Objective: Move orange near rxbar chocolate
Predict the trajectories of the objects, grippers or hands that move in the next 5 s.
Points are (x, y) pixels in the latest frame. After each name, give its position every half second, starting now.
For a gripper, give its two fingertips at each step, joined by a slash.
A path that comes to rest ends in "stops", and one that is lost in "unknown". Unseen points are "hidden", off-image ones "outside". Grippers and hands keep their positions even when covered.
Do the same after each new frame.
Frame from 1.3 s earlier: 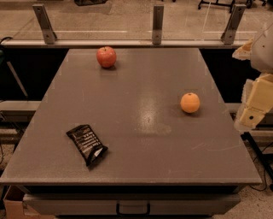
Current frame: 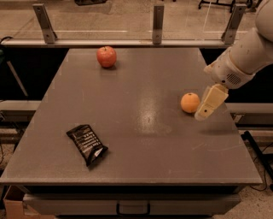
orange: (190, 103) (190, 103) (188, 103) (185, 97) (177, 96) (157, 109) (121, 125) (97, 134) (94, 133) (96, 130) (104, 127)
black rxbar chocolate bar: (87, 144) (87, 144) (87, 144) (87, 144) (87, 144) (87, 144) (85, 144) (81, 145) (78, 146) stops
robot gripper with yellow fingers: (198, 118)/(205, 70) (193, 120)/(200, 80) (185, 117)/(189, 90) (178, 108)/(179, 91) (170, 108)/(172, 90) (151, 121)/(151, 102) (117, 138)/(114, 118) (94, 148)/(89, 126) (92, 148)/(86, 124) (95, 148)/(86, 117) (105, 150)/(90, 103)

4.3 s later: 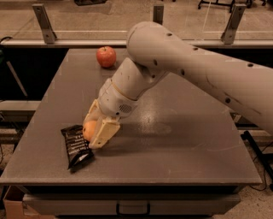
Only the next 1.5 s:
orange: (94, 131) (101, 128) (108, 124) (103, 127)
robot gripper with yellow fingers: (92, 147)/(85, 122) (102, 149)/(89, 108) (112, 152)/(93, 93) (137, 126)/(122, 64)

